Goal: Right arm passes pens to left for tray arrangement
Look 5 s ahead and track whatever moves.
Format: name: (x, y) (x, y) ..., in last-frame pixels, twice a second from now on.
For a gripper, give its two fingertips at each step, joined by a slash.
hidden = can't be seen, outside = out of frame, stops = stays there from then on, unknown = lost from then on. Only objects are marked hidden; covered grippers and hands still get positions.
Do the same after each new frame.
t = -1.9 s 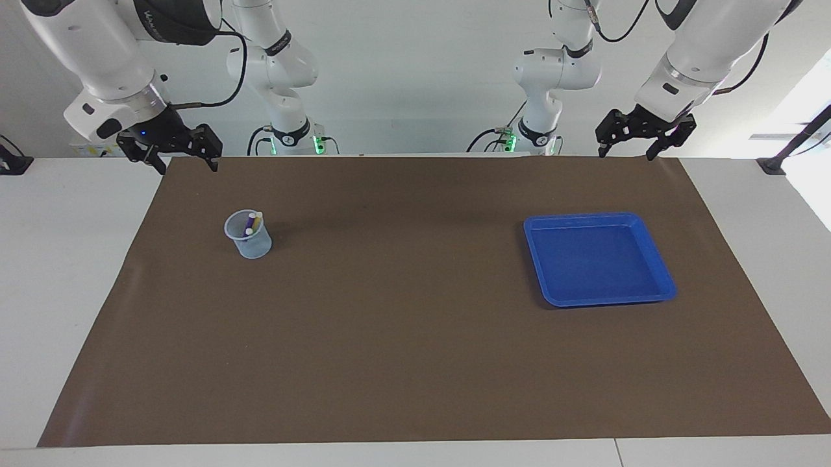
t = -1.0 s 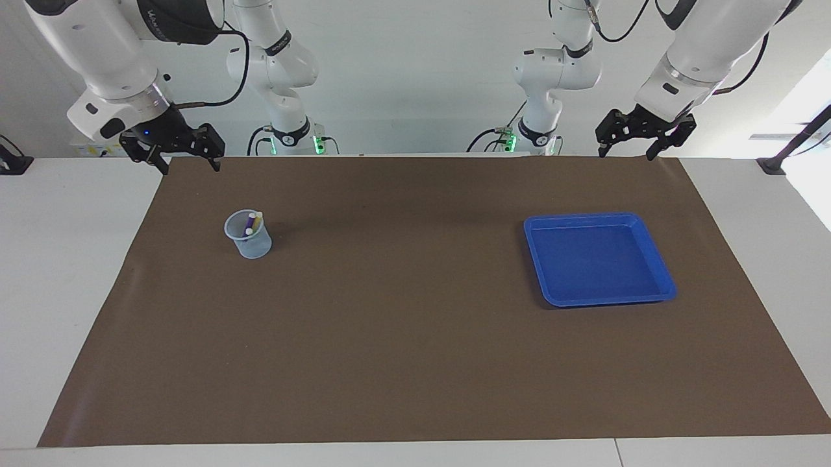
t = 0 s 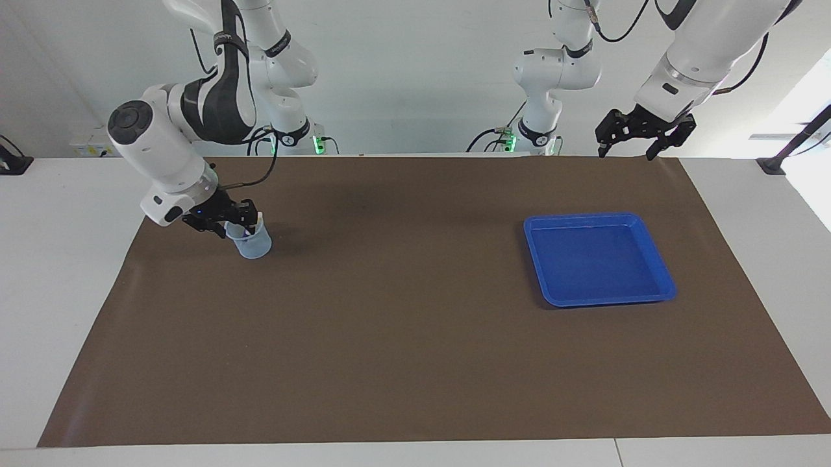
green pen: (255, 228) hidden hidden hidden (253, 223) (274, 207) (342, 200) (407, 205) (447, 200) (465, 193) (467, 193)
robot's left gripper: (604, 153)/(649, 155) (604, 153)/(649, 155) (604, 153)/(649, 155) (604, 153)/(649, 155) (604, 153)/(648, 155) (596, 154)/(639, 155) (560, 161)/(591, 155) (513, 174)/(526, 152) (474, 186)/(468, 154) (473, 214)/(460, 181) (473, 216)/(459, 184)
robot's right gripper: (226, 235)/(253, 232) (241, 237)/(261, 232) (245, 239)/(261, 235) (247, 236)/(260, 234) (249, 233)/(256, 232) (251, 213)/(259, 210) (342, 203)/(350, 201) (390, 206)/(397, 205) (430, 199)/(435, 199) (440, 192)/(445, 193) (442, 191)/(447, 192)

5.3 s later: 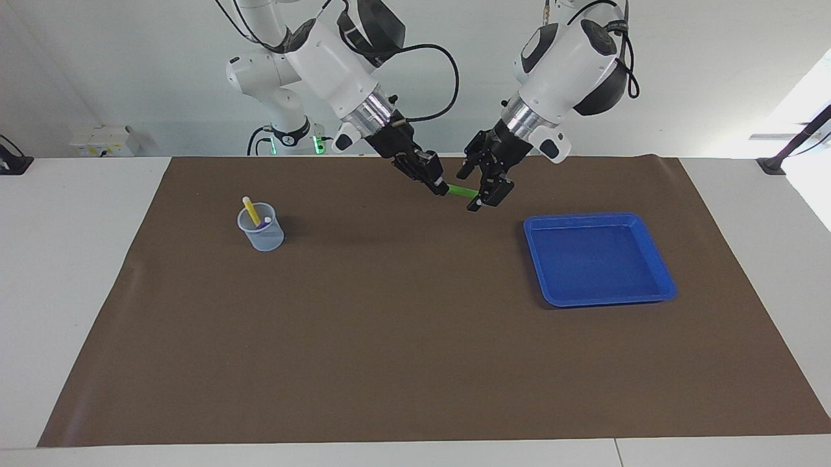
green pen: (467, 193) (467, 193) (467, 193) (467, 193) (468, 194) (488, 201) (534, 215) (560, 232) (568, 253) stops
robot's left gripper: (472, 209)/(461, 180) (465, 206)/(456, 178) (465, 205)/(458, 185) (464, 200)/(462, 194) (465, 201)/(463, 195) (486, 209)/(483, 203) (532, 221)/(533, 217) (557, 237)/(562, 235) (565, 260)/(571, 259) (562, 266)/(569, 266) (566, 258)/(572, 257)
robot's right gripper: (441, 192)/(446, 192) (441, 192)/(446, 193) (441, 192)/(446, 193) (441, 191)/(446, 191) (439, 191)/(446, 192) (371, 181)/(405, 184) (261, 191)/(301, 187) (213, 208)/(249, 196) (222, 214)/(254, 201) (233, 217)/(261, 205) (233, 215)/(259, 205)

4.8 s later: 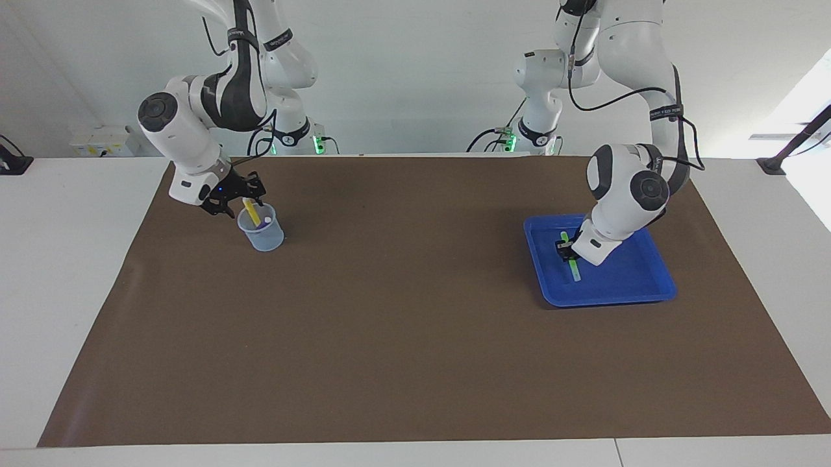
yellow pen: (257, 221) (257, 221) (257, 221) (257, 221) (257, 221) (255, 218) (243, 201) (269, 183) (345, 183) (385, 184) (419, 178)
robot's left gripper: (566, 261)/(573, 260) (563, 259)/(569, 258) (561, 260)/(570, 259) (553, 261)/(584, 256) (556, 264)/(588, 259) (562, 259)/(594, 253) (555, 252)/(584, 239) (532, 226)/(555, 207) (497, 201)/(508, 176) (474, 185)/(477, 157) (458, 194)/(454, 166)
robot's right gripper: (234, 216)/(261, 205) (234, 214)/(256, 205) (235, 213)/(257, 204) (236, 212)/(254, 205) (238, 211)/(254, 205) (243, 209)/(250, 206) (238, 200)/(245, 197) (249, 168)/(257, 165) (339, 170)/(346, 168) (374, 171)/(380, 169) (410, 164)/(416, 162)

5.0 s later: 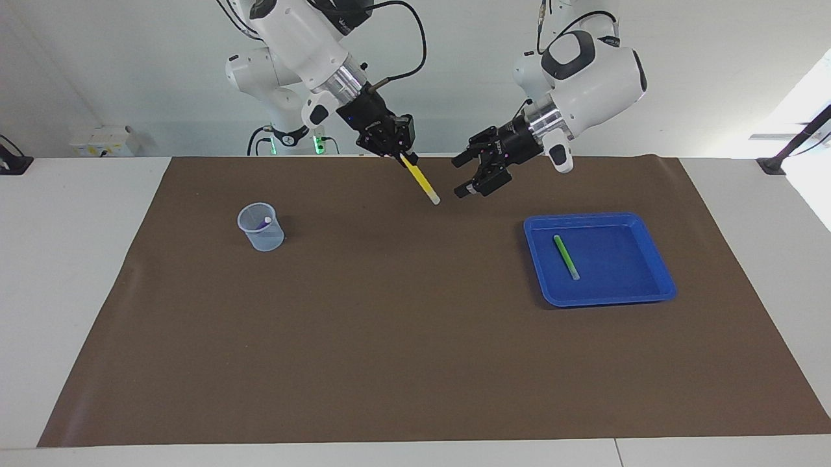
yellow pen: (419, 178) (421, 175) (421, 175) (420, 175) (419, 176) (421, 176) (430, 182) (463, 201) (512, 216) (573, 235) (603, 253)
robot's left gripper: (459, 193)/(455, 166) (435, 192)/(433, 165) (428, 193)/(425, 167) (420, 191)/(419, 170) (418, 185)/(417, 180) (418, 185)/(418, 180) (427, 190)/(426, 185) (457, 209)/(456, 204) (503, 225)/(505, 221) (578, 241)/(582, 238) (600, 262)/(606, 261)
robot's right gripper: (410, 164)/(416, 162) (413, 162)/(419, 160) (412, 161)/(418, 160) (412, 162)/(418, 161) (411, 163)/(417, 162) (411, 163)/(417, 162) (385, 164)/(417, 157) (306, 181)/(346, 168) (272, 203)/(301, 190) (264, 220)/(287, 209) (257, 226)/(275, 215)

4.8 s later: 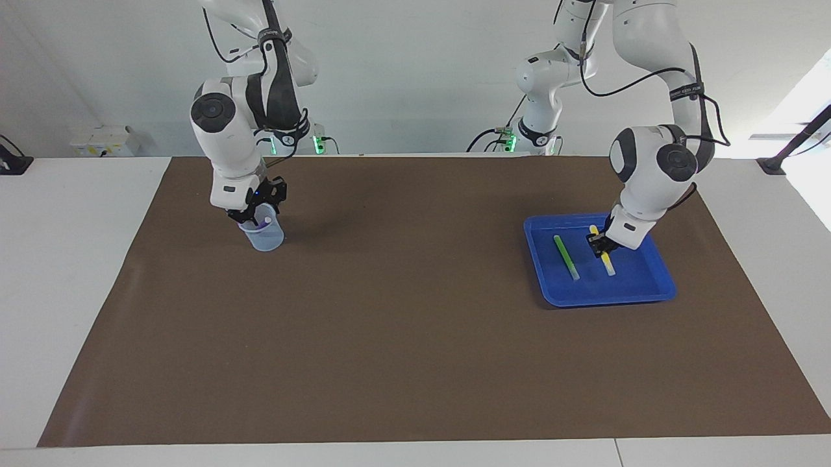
purple pen: (262, 228) (262, 228) (262, 228) (262, 227) (254, 214) (291, 198) (365, 192) (417, 188) (436, 186) stops
robot's left gripper: (599, 256)/(605, 255) (600, 264)/(606, 263) (597, 265)/(604, 263) (590, 265)/(611, 261) (587, 265)/(618, 258) (581, 250)/(611, 240) (526, 223)/(543, 199) (491, 212)/(487, 177) (462, 209)/(451, 173) (439, 198)/(429, 166) (443, 203)/(431, 173)
robot's right gripper: (256, 224)/(276, 213) (258, 226)/(274, 217) (260, 226)/(274, 219) (264, 225)/(270, 221) (257, 218)/(263, 215) (285, 193)/(293, 190) (356, 191)/(363, 189) (411, 181)/(417, 181) (418, 180)/(423, 181) stops

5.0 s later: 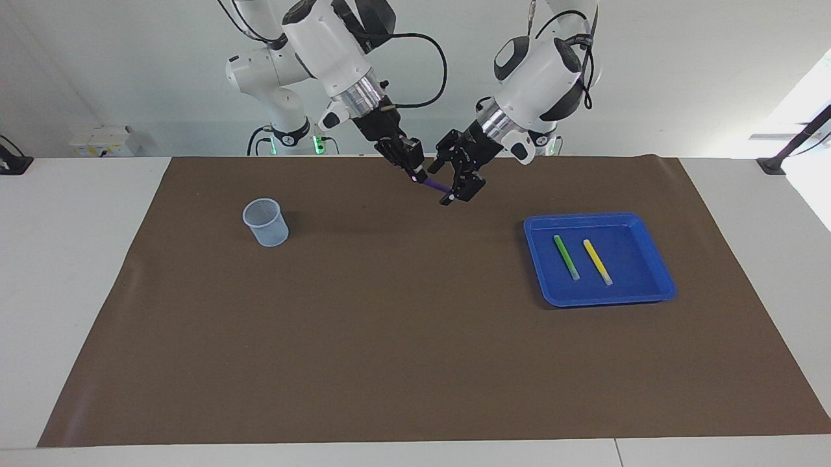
purple pen: (438, 187) (438, 187) (438, 187) (439, 187) (456, 193) (511, 203) (576, 221) (615, 243) (622, 251) stops
robot's left gripper: (443, 203)/(431, 174) (438, 199)/(432, 185) (441, 199)/(436, 189) (439, 196)/(437, 190) (452, 202)/(449, 196) (506, 213)/(507, 208) (578, 229)/(583, 226) (619, 251)/(625, 249) (621, 258)/(627, 257) (613, 258)/(634, 254) (613, 256)/(645, 251)
robot's right gripper: (420, 179)/(424, 180) (419, 179)/(424, 180) (419, 179)/(424, 180) (419, 180)/(424, 181) (407, 177)/(427, 179) (322, 199)/(355, 199) (250, 193)/(292, 194) (214, 196)/(257, 199) (165, 189)/(211, 190) (158, 184)/(203, 186) (158, 184)/(203, 186)

